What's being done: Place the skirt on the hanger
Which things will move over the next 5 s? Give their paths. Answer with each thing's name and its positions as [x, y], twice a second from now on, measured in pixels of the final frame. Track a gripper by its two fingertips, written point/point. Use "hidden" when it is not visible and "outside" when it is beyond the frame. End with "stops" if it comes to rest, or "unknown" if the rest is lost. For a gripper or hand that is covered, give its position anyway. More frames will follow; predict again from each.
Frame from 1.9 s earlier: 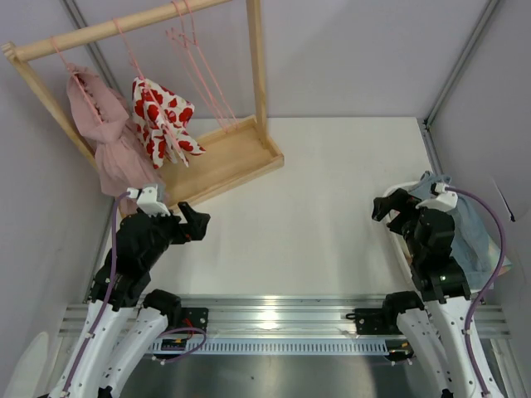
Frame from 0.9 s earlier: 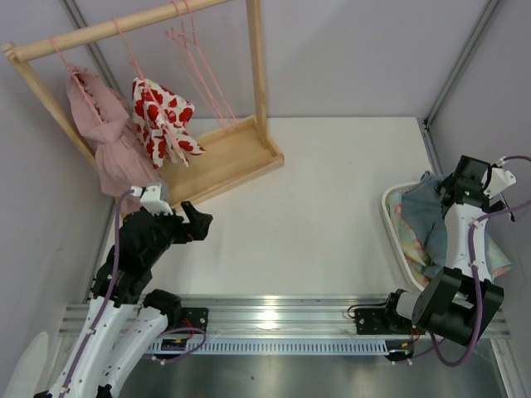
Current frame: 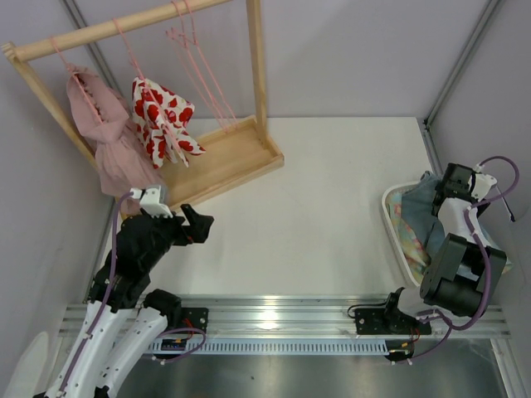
blue denim skirt: [448, 230] [436, 230] [427, 122] [379, 171] [330, 222] [319, 235] [319, 235] [319, 235] [322, 237] [319, 235] [320, 213]
robot's left gripper: [186, 218]/[212, 217] [185, 218]/[211, 217] [185, 218]/[212, 217] [182, 218]/[209, 216] [183, 218]/[210, 216] [213, 217]/[237, 221] [258, 225]/[283, 234] [273, 205]/[289, 212] [296, 214]/[296, 214] [278, 193]/[278, 193] [270, 189]/[278, 192]
robot's right gripper: [455, 218]/[470, 227] [447, 202]/[447, 202] [456, 110]/[457, 110] [337, 135]/[337, 135] [283, 228]/[310, 220] [320, 219]/[349, 220] [346, 222]/[373, 230] [344, 230]/[370, 240] [346, 237]/[369, 250] [353, 242]/[353, 242] [350, 191]/[350, 191]

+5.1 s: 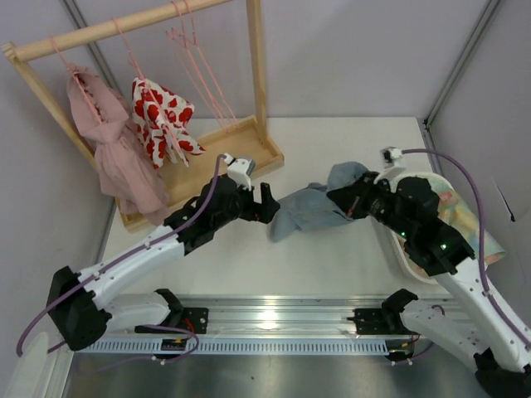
blue denim skirt: [320, 204] [280, 265] [284, 265] [283, 265] [290, 229] [291, 229] [291, 229] [292, 235] stops
robot's left gripper: [253, 198]/[278, 205] [208, 224]/[236, 222] [212, 247]/[239, 244] [217, 249]/[222, 247] [226, 209]/[226, 209] [222, 197]/[244, 197] [254, 236]/[259, 237] [261, 276]/[261, 276] [249, 266]/[262, 268] [226, 253]/[231, 252] [232, 250]/[237, 250]
robot's right gripper: [328, 194]/[328, 194] [261, 282]/[285, 267] [308, 219]/[335, 221] [313, 225]/[315, 225] [338, 207]/[339, 207] [335, 208]/[361, 214] [324, 249]/[333, 249] [333, 272]/[341, 273] [316, 261]/[333, 262] [289, 270]/[295, 269] [288, 281]/[292, 280]

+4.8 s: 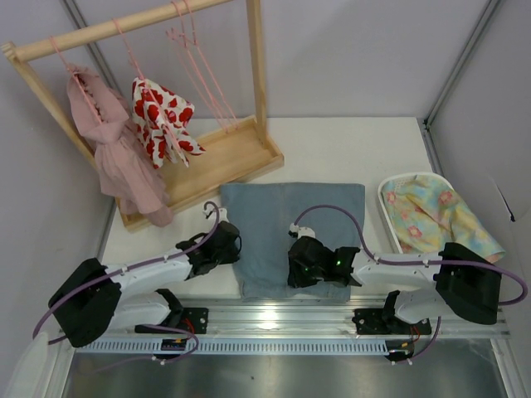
robot's left gripper: [231, 252]/[236, 252] [219, 240]/[243, 238] [209, 260]/[233, 254] [223, 258]/[245, 252] [228, 272]/[247, 265] [231, 282]/[248, 273] [235, 283]/[249, 276] [238, 281]/[238, 281] [226, 270]/[226, 270] [240, 284]/[240, 284] [237, 282]/[237, 282]
robot's right gripper: [289, 282]/[294, 281] [279, 274]/[290, 271] [277, 231]/[297, 230] [303, 223]/[324, 226] [248, 208]/[268, 207] [216, 216]/[235, 213] [210, 206]/[227, 204] [226, 200]/[226, 200] [222, 192]/[229, 191] [215, 205]/[228, 203] [245, 218]/[264, 215]

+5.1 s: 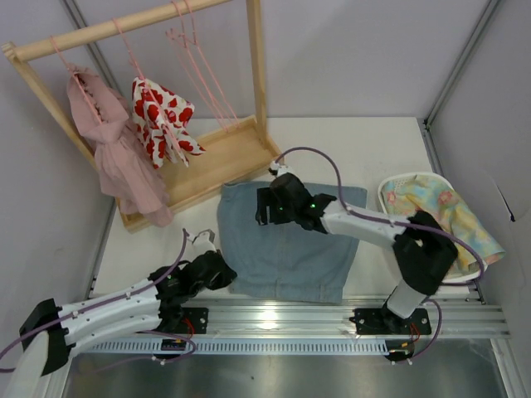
blue denim skirt: [290, 240] [297, 232] [306, 230] [308, 233] [297, 235] [293, 235] [289, 236] stops
robot's left gripper: [234, 274]/[234, 274] [243, 228]/[243, 228] [266, 208]/[266, 208] [287, 209]/[287, 209] [241, 215]/[266, 215] [207, 207]/[236, 205] [207, 137]/[238, 135] [198, 100]/[225, 93] [196, 100]/[217, 93] [197, 97]/[213, 91] [202, 103]/[214, 99]
robot's right gripper: [257, 218]/[277, 215] [303, 250]/[325, 250] [303, 268]/[322, 268] [296, 278]/[316, 278] [292, 275]/[314, 269] [287, 291]/[309, 278] [288, 272]/[312, 263] [304, 261]/[328, 258] [306, 259]/[330, 257] stops

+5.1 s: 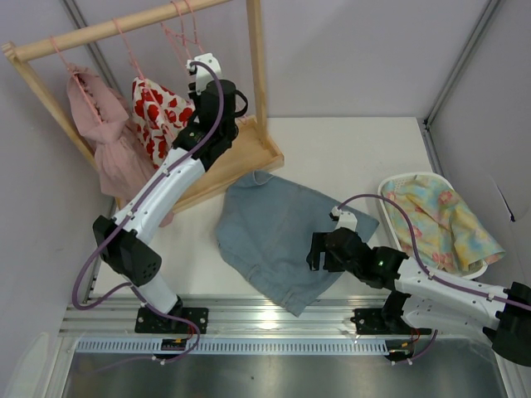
pink wire hanger: [196, 70] [191, 73] [176, 76] [169, 103] [175, 136] [216, 192] [229, 214] [230, 214] stops
robot's left gripper: [202, 101]/[210, 98] [201, 96]/[201, 96] [184, 83]/[184, 83] [167, 128]/[167, 128] [157, 177]/[157, 177] [210, 225]/[210, 225] [212, 243]/[212, 243] [212, 242]/[212, 242] stops
robot's right gripper: [308, 258]/[332, 257] [307, 257]/[332, 256] [307, 257]/[331, 256] [306, 252]/[330, 251] [309, 250]/[333, 248] [289, 296]/[309, 278] [279, 316]/[294, 294] [280, 310]/[292, 294] [284, 305]/[293, 291] [286, 304]/[291, 296] [295, 272]/[295, 272]

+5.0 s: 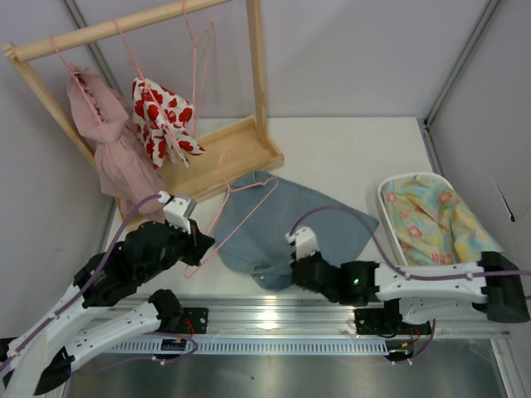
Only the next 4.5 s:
pink wire hanger: [232, 211] [241, 212] [257, 235] [255, 234] [257, 232] [274, 236] [287, 236] stops
robot's left gripper: [214, 239]/[214, 239] [216, 235]/[216, 235] [225, 258]/[225, 258] [222, 250]/[222, 250] [221, 252]/[221, 252] [244, 254]/[244, 254] [255, 257]/[255, 257] [262, 253]/[262, 253] [266, 251]/[266, 251] [267, 253]/[267, 253]
robot's right gripper: [297, 267]/[297, 267] [322, 221]/[322, 221] [320, 200]/[320, 200] [324, 210]/[324, 210] [325, 215]/[325, 215] [310, 220]/[310, 220] [309, 218]/[309, 218] [311, 223]/[332, 222] [305, 233]/[327, 222] [287, 212]/[310, 204]

